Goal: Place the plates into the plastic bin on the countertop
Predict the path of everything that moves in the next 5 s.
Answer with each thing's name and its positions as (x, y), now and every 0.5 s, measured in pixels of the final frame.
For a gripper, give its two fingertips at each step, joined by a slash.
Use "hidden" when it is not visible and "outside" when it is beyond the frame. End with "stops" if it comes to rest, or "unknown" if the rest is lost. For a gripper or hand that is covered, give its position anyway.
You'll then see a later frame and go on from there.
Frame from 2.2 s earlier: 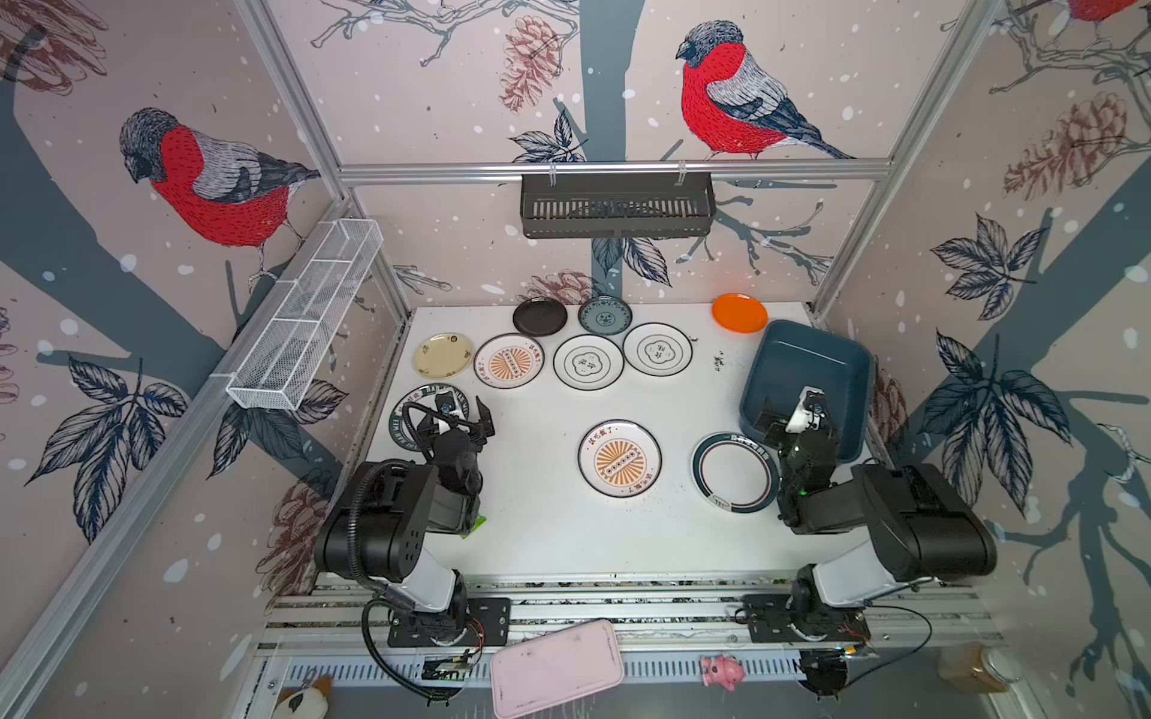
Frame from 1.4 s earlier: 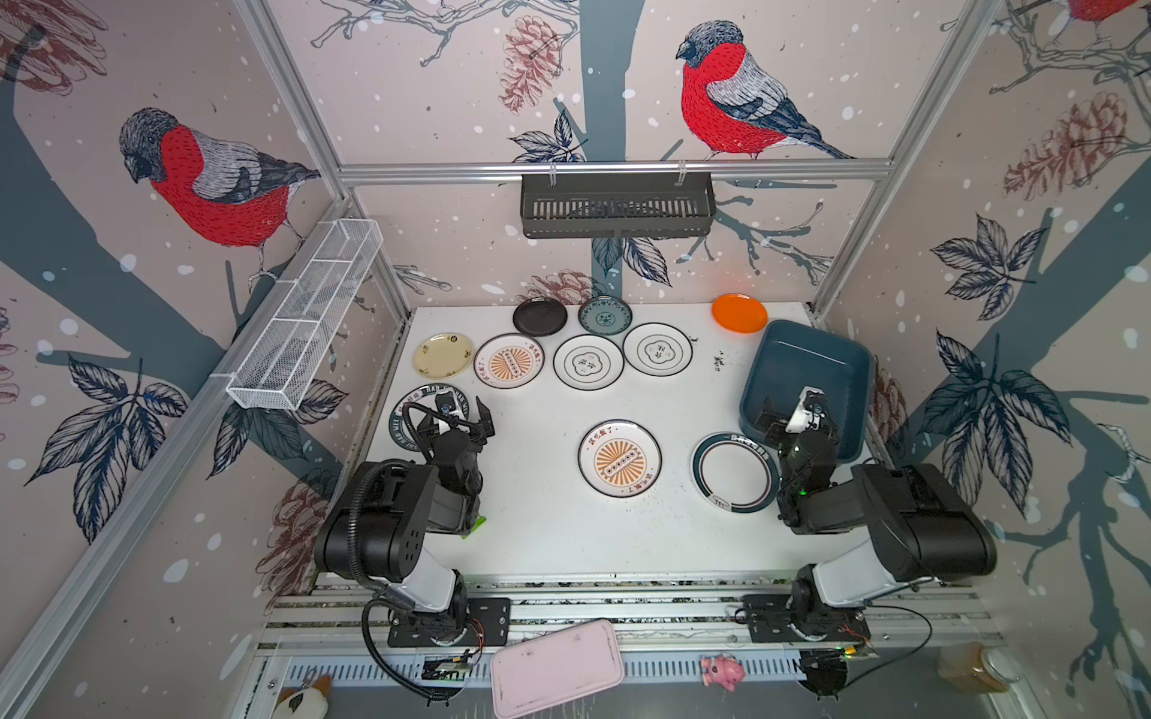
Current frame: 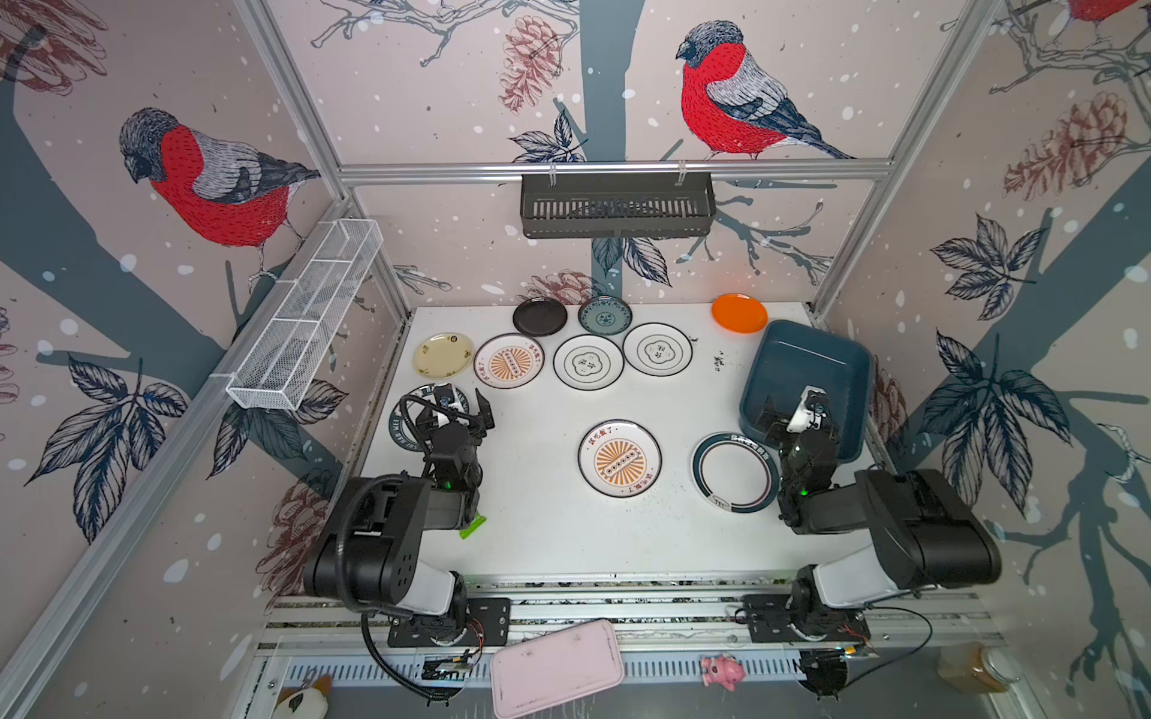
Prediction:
green-rimmed white plate: (736, 473) (736, 473) (736, 473) (735, 472) (733, 471) (731, 470) (728, 467) (725, 462) (712, 432) (741, 376) (792, 365)
robot's left gripper: (431, 401)/(475, 391) (480, 314)/(522, 306) (573, 323)/(595, 317) (597, 325)/(625, 329) (620, 353)/(651, 365) (643, 373)/(675, 383) (638, 375)/(671, 385) (638, 377)/(671, 388) (642, 365)/(675, 374) (638, 352)/(671, 359) (640, 353)/(676, 363)
robot's right gripper: (770, 394)/(814, 404) (740, 322)/(777, 338) (671, 332)/(697, 347) (731, 391)/(753, 423) (748, 446)/(772, 482) (743, 475)/(762, 504) (746, 490)/(751, 498) (753, 487)/(754, 488) (742, 459)/(743, 459) (757, 386)/(758, 387) (827, 389)/(827, 390)

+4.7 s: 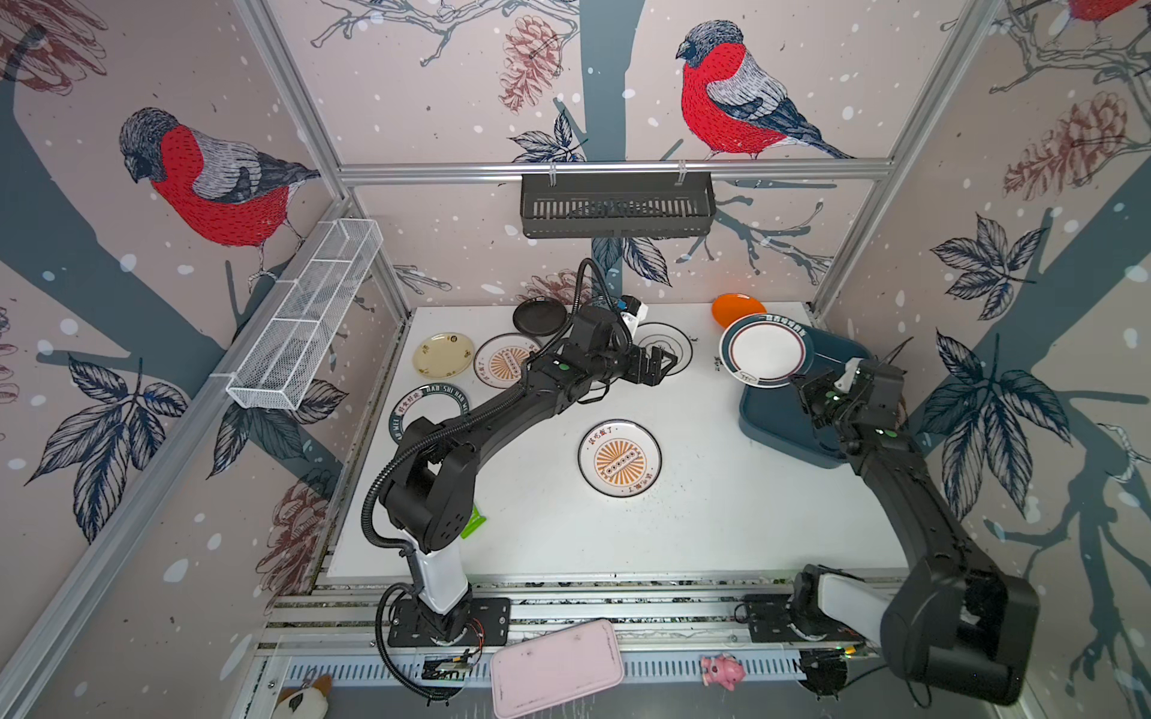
green-rimmed white plate: (766, 351) (809, 374) (803, 380) (796, 382) stops
robot's left gripper: (642, 351)/(676, 360) (638, 352)/(675, 363) (631, 354)/(669, 363) (631, 350)/(669, 359) (609, 345)/(646, 354) (582, 342)/(619, 347) (565, 344)/(600, 346) (567, 392)/(600, 393) (563, 407)/(596, 406) (563, 403)/(597, 403) (565, 397)/(599, 397)
robot's right gripper: (791, 375)/(791, 376) (832, 394)/(832, 396) (827, 398)/(828, 399) (812, 403)/(812, 404) (807, 393)/(806, 408) (809, 357)/(812, 394) (725, 335)/(750, 364) (648, 426)/(676, 439) (643, 453)/(665, 463) (646, 458)/(649, 460) (647, 446)/(648, 447)

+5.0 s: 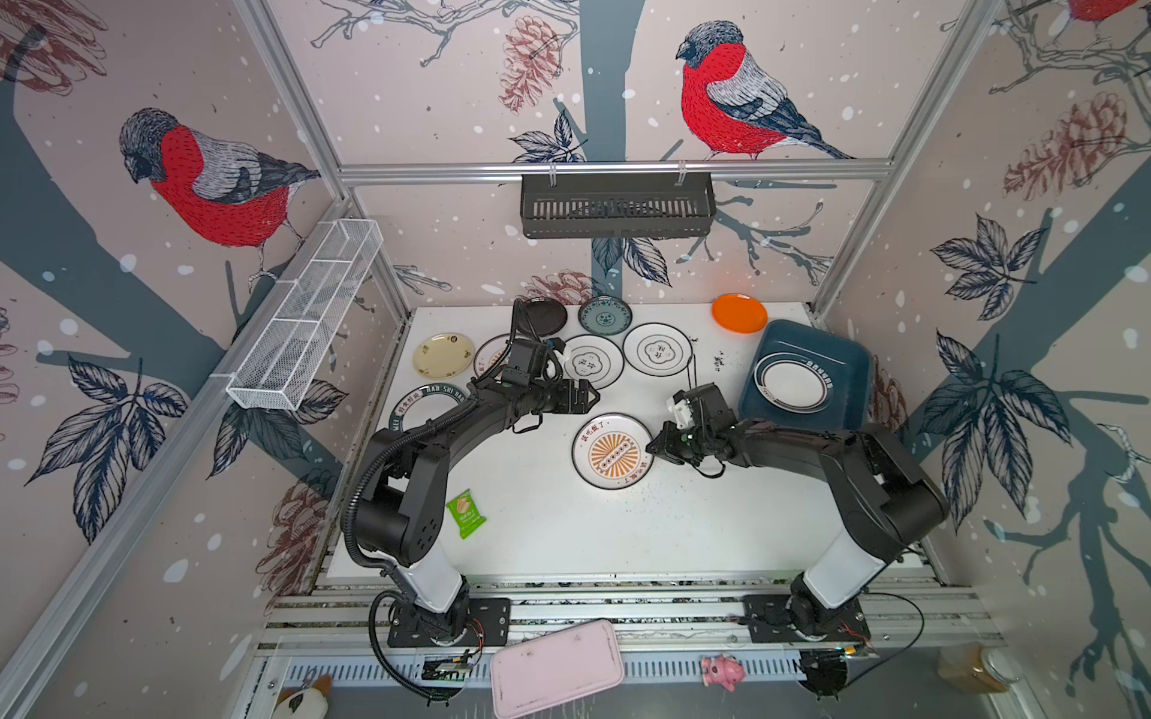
orange sunburst plate: (613, 451) (650, 405) (700, 373) (762, 369) (806, 380) (808, 383) (801, 382) (795, 382) stops
robot's left gripper: (565, 397)/(599, 397) (574, 375)/(607, 374) (612, 357)/(646, 365) (634, 358)/(668, 373) (632, 358)/(666, 372) (629, 354)/(664, 367) (624, 348)/(661, 359) (619, 349)/(656, 359) (612, 352)/(649, 362) (610, 354)/(647, 364) (629, 334)/(663, 344)
robot's right gripper: (647, 446)/(648, 447) (680, 405)/(681, 405) (727, 377)/(728, 378) (797, 382)/(797, 383) (833, 404)/(833, 406) (831, 407)/(831, 408) (827, 404)/(827, 405) (819, 397)/(819, 399) stops

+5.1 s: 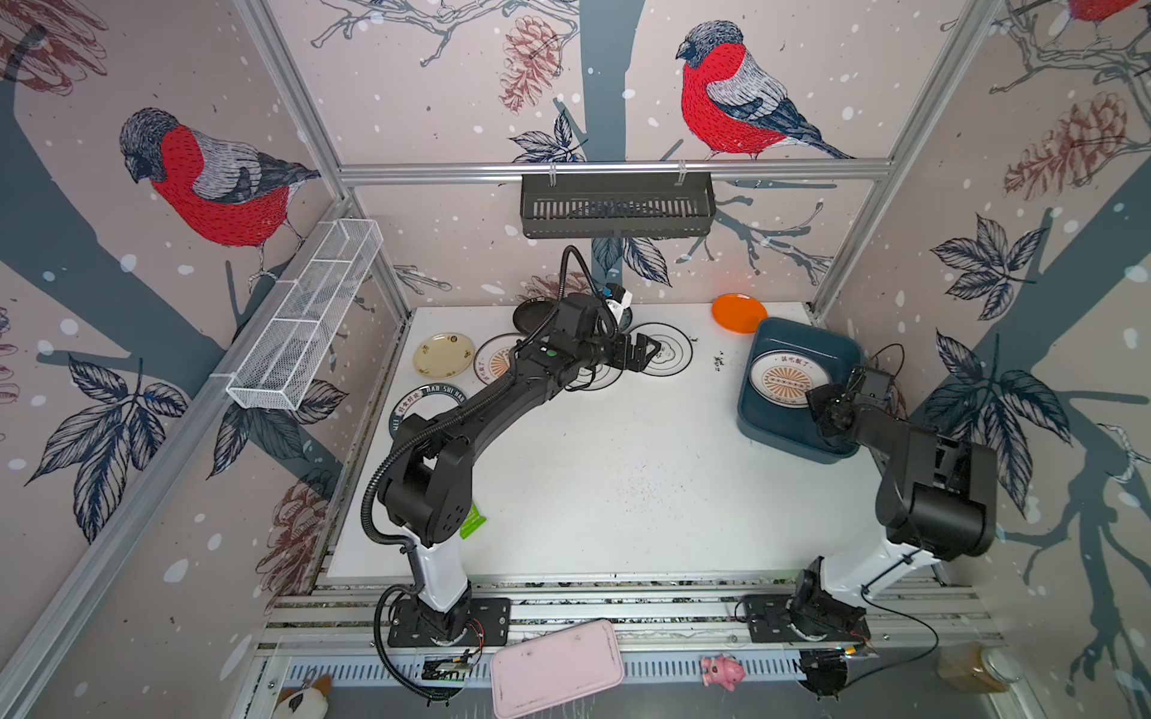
robot's left gripper: (624, 338)/(659, 346) (600, 346)/(635, 351) (587, 353)/(623, 357) (529, 356)/(568, 353) (469, 382)/(509, 370) (466, 385)/(509, 379) (472, 401)/(515, 397) (503, 407)/(538, 406) stops
robot's right gripper: (813, 397)/(813, 398) (813, 395)/(814, 397) (812, 396)/(816, 405) (796, 355)/(815, 387) (747, 347)/(775, 370) (689, 379)/(722, 397) (649, 393)/(681, 412) (654, 384)/(673, 408) (658, 359)/(667, 378) (659, 359)/(665, 376) (663, 369)/(663, 369)

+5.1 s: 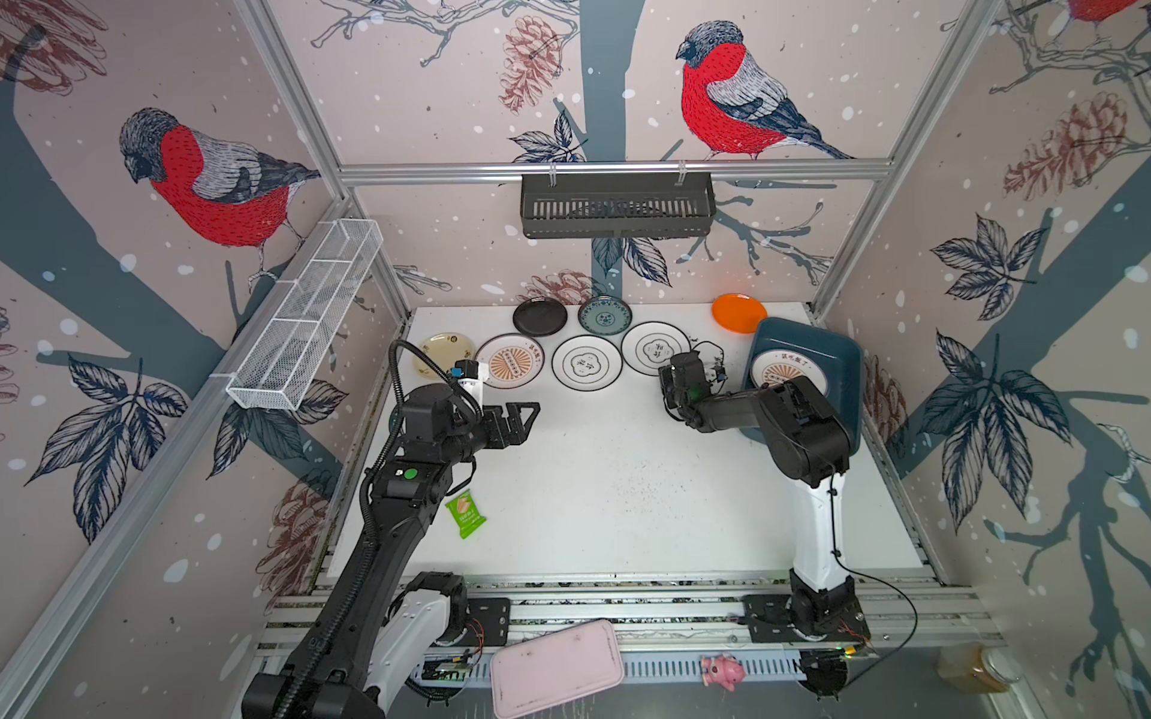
white plate with thin black rim: (655, 349) (674, 340) (710, 334) (778, 353) (803, 370) (793, 373) stops
robot's left gripper: (503, 408)/(538, 406) (502, 408)/(537, 406) (530, 410)/(560, 414) (585, 424)/(613, 437) (598, 425)/(627, 441) (590, 420)/(622, 437) (585, 416)/(619, 433) (581, 416)/(615, 434) (563, 416)/(600, 434) (535, 410)/(577, 426) (544, 408)/(586, 421)
robot's right gripper: (665, 370)/(665, 371) (677, 357)/(677, 358) (717, 353)/(717, 354) (796, 388)/(796, 389) (810, 388)/(810, 389) (803, 390)/(803, 391) (803, 387)/(803, 389) (800, 379)/(803, 393) (805, 362)/(812, 397) (742, 333)/(763, 363) (674, 357)/(704, 378)

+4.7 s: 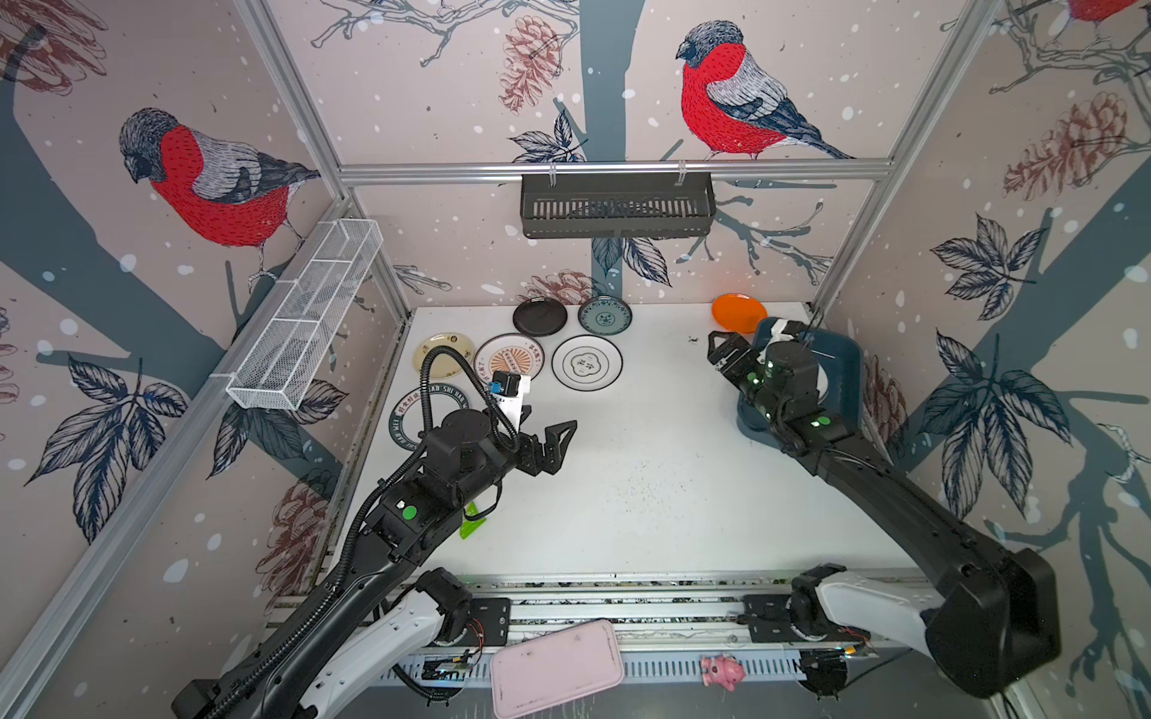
robot's left gripper: (532, 408)/(575, 423) (553, 412)/(593, 425) (549, 423)/(586, 428) (533, 423)/(571, 426) (491, 411)/(535, 410) (469, 411)/(518, 406) (479, 414)/(516, 401) (477, 417)/(500, 397) stops
robot's right gripper: (712, 335)/(737, 360) (644, 373)/(676, 390) (604, 395)/(641, 406) (610, 387)/(647, 400) (630, 329)/(662, 349) (612, 338)/(641, 357) (595, 362)/(623, 380) (599, 366)/(626, 386) (610, 377)/(634, 399) (602, 375)/(621, 395) (600, 367)/(610, 382)

